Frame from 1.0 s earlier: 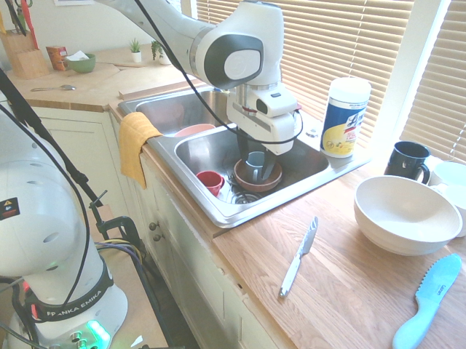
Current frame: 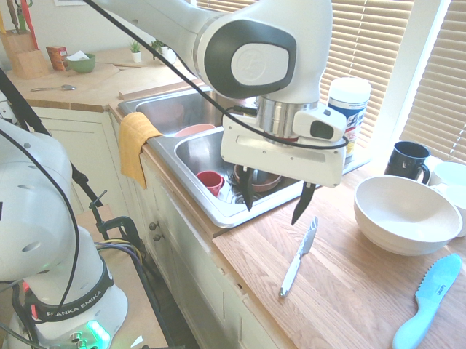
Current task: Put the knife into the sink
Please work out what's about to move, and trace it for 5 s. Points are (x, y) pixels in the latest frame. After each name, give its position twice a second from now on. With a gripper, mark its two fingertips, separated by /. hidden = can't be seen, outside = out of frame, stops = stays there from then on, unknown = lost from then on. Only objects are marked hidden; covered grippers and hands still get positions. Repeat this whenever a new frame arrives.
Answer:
silver knife: (300, 255) (300, 255) (300, 255) (299, 255) (300, 245) (303, 222) (307, 198) (278, 180) (250, 162) (249, 179) hidden
gripper: (294, 221)/(253, 209) (301, 267)/(260, 251) (306, 283)/(266, 264) (304, 280)/(269, 264) (295, 280)/(276, 271) (288, 275)/(285, 273) (296, 211)/(294, 209) (253, 162)/(252, 161) (231, 167)/(230, 166) (233, 191)/(232, 190) (245, 210)/(244, 208)

